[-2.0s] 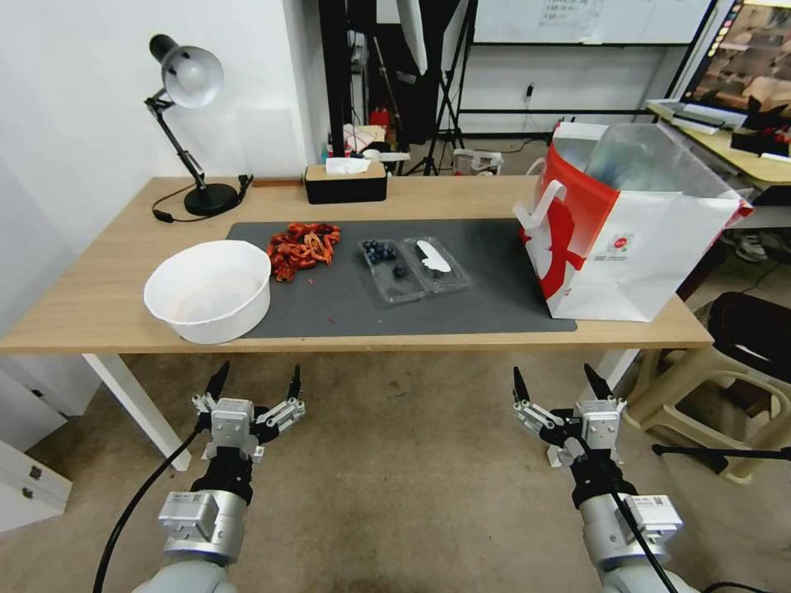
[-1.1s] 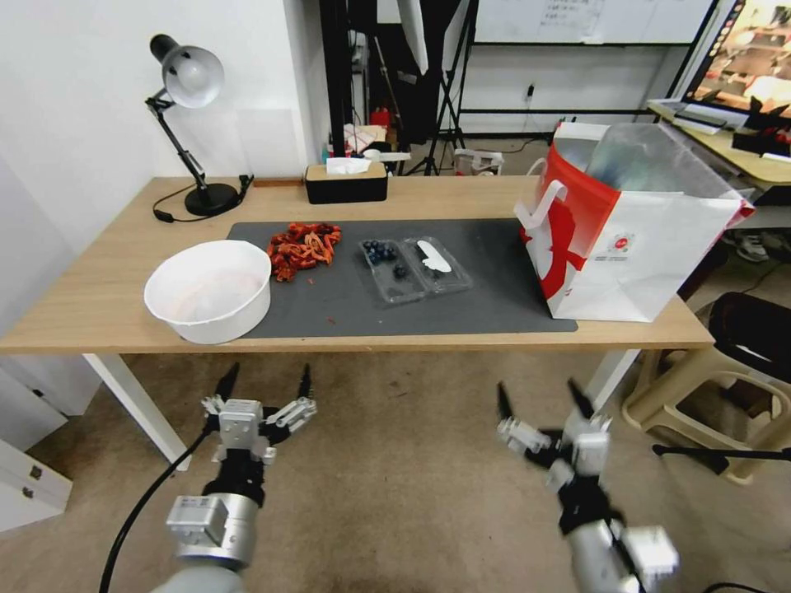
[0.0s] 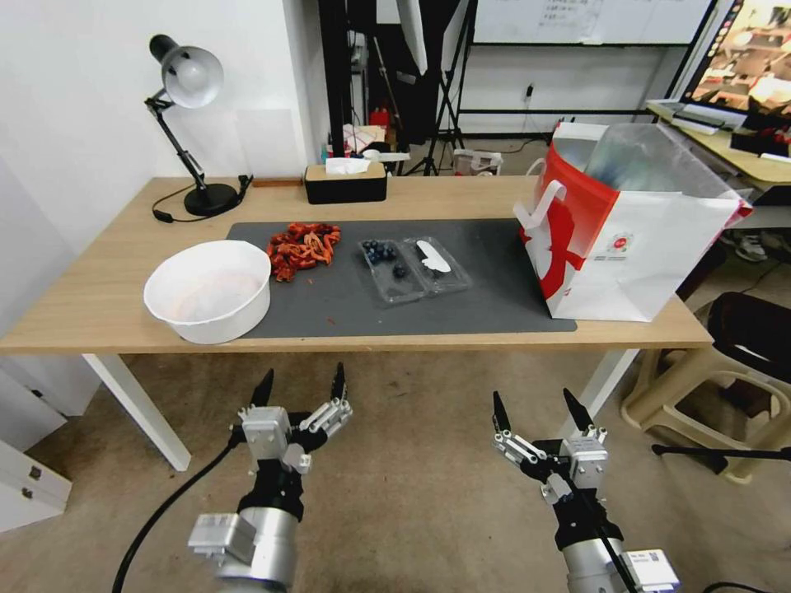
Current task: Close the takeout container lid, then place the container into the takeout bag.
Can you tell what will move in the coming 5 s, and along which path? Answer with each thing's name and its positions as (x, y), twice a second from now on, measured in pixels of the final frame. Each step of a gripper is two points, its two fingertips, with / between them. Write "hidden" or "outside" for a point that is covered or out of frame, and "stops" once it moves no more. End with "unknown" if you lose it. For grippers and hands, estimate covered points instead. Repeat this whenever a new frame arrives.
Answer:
robot's left gripper: (276, 373)/(342, 366) (304, 334)/(361, 330) (343, 296)/(395, 298) (357, 282)/(406, 283) (355, 285)/(403, 286) (352, 284)/(399, 286) (347, 287)/(394, 290) (335, 287)/(382, 291) (324, 284)/(371, 288) (317, 281)/(363, 285) (329, 274)/(377, 276)
robot's right gripper: (564, 390)/(496, 393) (555, 393)/(488, 398) (550, 403)/(484, 410) (551, 407)/(485, 413) (552, 410)/(487, 415) (551, 412)/(486, 417) (550, 413)/(485, 419) (548, 414)/(484, 420) (544, 417)/(480, 423) stops

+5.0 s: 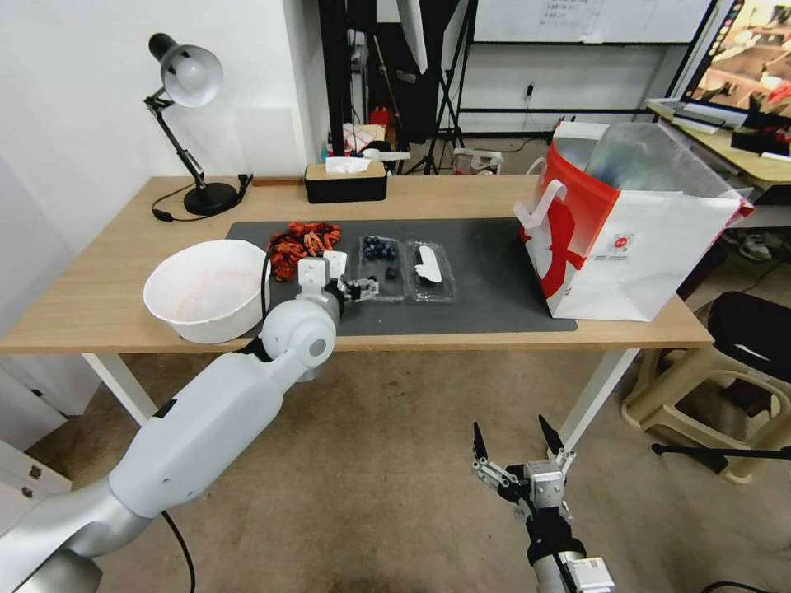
robot's left gripper: (327, 275)/(375, 277) (334, 272)/(382, 270) (287, 323)/(345, 325) (259, 383)/(320, 382) (267, 379)/(326, 380) (261, 377)/(319, 377) (263, 379)/(321, 378) (267, 381)/(325, 380) stops
robot's right gripper: (538, 417)/(476, 424) (534, 415)/(471, 423) (539, 407)/(475, 414) (541, 401)/(476, 408) (544, 368)/(500, 350) (476, 333)/(462, 300) (446, 320)/(438, 280) (430, 309)/(420, 269) (424, 309)/(412, 269) stops

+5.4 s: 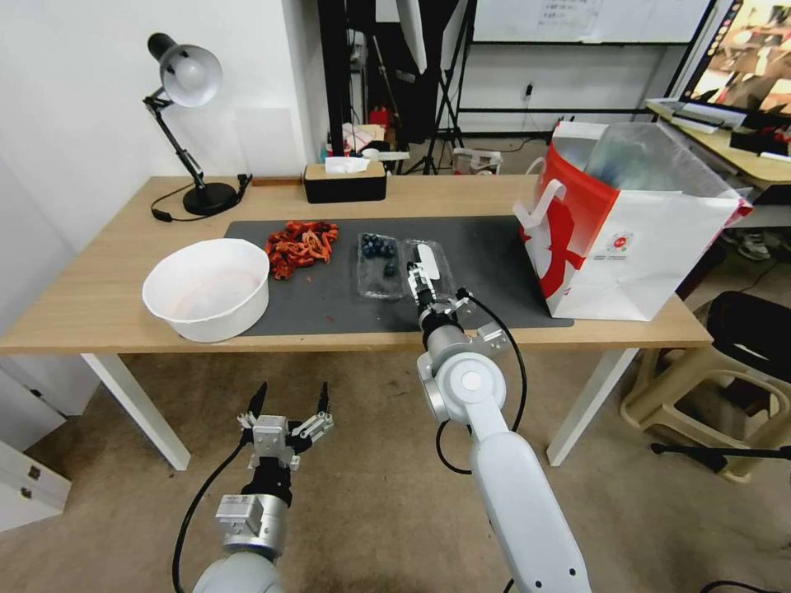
clear plastic blueberry container: (405, 267) (405, 267) (405, 267) (404, 267) (403, 268) (404, 267) (405, 267) (404, 265) (399, 262) (393, 259) (386, 259)
robot's right gripper: (422, 304)/(410, 264) (421, 303)/(409, 262) (423, 302)/(410, 262) (426, 301)/(415, 259) (429, 294)/(420, 251) (430, 293)/(420, 250) (437, 290)/(424, 248) (440, 278)/(415, 243) (435, 267)/(395, 246) (423, 255)/(378, 240) (400, 253)/(359, 237)

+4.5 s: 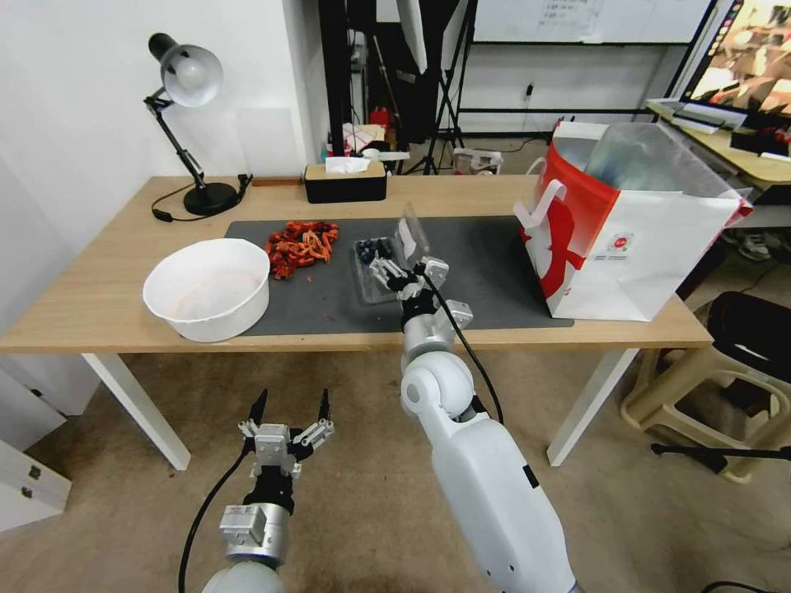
clear plastic blueberry container: (393, 259) (386, 259) (380, 259) (373, 258) (370, 260) stops
robot's left gripper: (269, 391)/(326, 391) (269, 393)/(326, 392) (270, 394)/(327, 393) (272, 396)/(330, 396) (274, 396)/(331, 396) (275, 389)/(332, 390) (283, 347)/(336, 341) (308, 291)/(346, 274) (323, 262)/(357, 243) (343, 252)/(375, 232) (346, 255)/(379, 237)
robot's right gripper: (423, 255)/(378, 240) (400, 253)/(359, 237) (381, 257)/(347, 234) (381, 262)/(358, 228) (375, 263)/(359, 239) (368, 266)/(364, 261) (364, 272)/(364, 272) (363, 274)/(363, 274) (359, 277)/(359, 276) stops

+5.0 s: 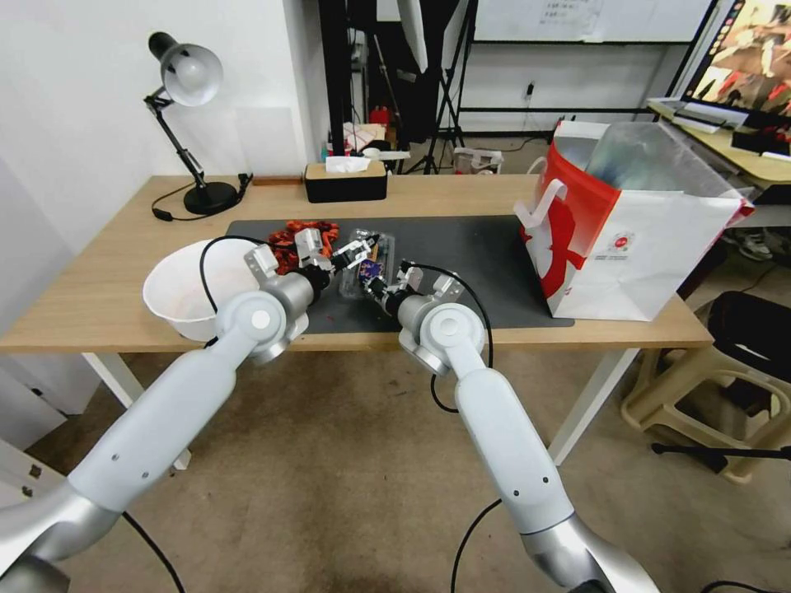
clear plastic blueberry container: (367, 264) (367, 264) (367, 266) (367, 266) (370, 265) (371, 265) (367, 267) (365, 270) (365, 271) (374, 258) (399, 225)
robot's left gripper: (346, 255)/(379, 237) (338, 264)/(370, 244) (332, 269)/(365, 250) (341, 277)/(372, 259) (357, 275)/(370, 267) (360, 271)/(360, 270) (355, 270)/(356, 270) (355, 273)/(355, 273) (352, 277)/(353, 276) (356, 273)/(357, 272) (391, 220)/(392, 219)
robot's right gripper: (362, 281)/(362, 281) (363, 283)/(363, 283) (361, 283)/(361, 282) (359, 283)/(359, 283) (360, 283)/(360, 283) (360, 284)/(360, 284) (375, 280)/(375, 280) (451, 284)/(451, 284) (500, 328)/(483, 330) (516, 366)/(470, 368) (515, 378)/(462, 379)

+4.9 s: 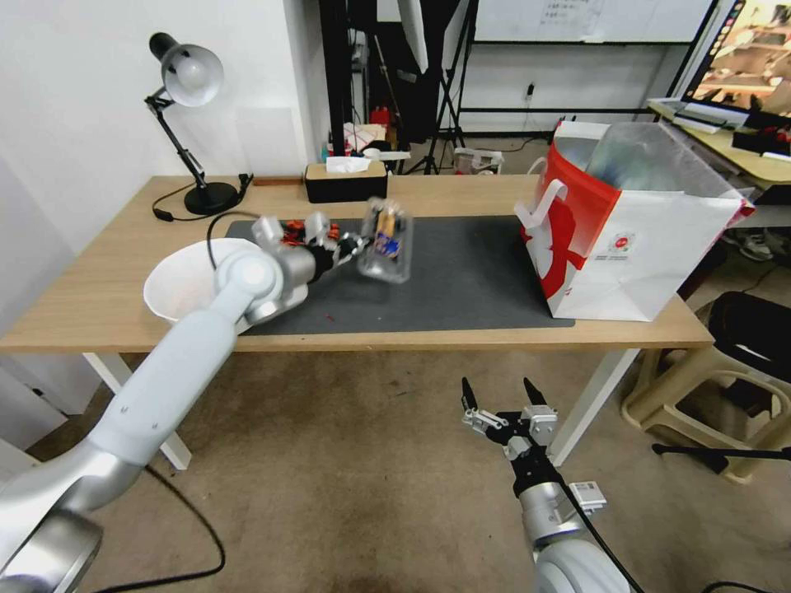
clear plastic blueberry container: (386, 240) (454, 167) (551, 105) (608, 84) (630, 114) hidden hidden hidden hidden hidden hidden
robot's left gripper: (375, 239)/(376, 239) (443, 165)/(444, 164) (544, 96)/(546, 95) (594, 83)/(596, 83) (614, 112)/(616, 112) (619, 99)/(664, 102) (512, 118)/(578, 127) (404, 155)/(465, 167) (304, 225)/(364, 233) (267, 311)/(330, 316) (265, 375)/(326, 373)
robot's right gripper: (519, 376)/(467, 376) (511, 385)/(459, 386) (509, 388)/(456, 389) (516, 391)/(463, 392) (520, 396)/(467, 396) (518, 394)/(466, 394) (517, 391)/(464, 391) (516, 391)/(463, 390) (532, 367)/(475, 368) (539, 364)/(481, 367) (542, 364)/(484, 367)

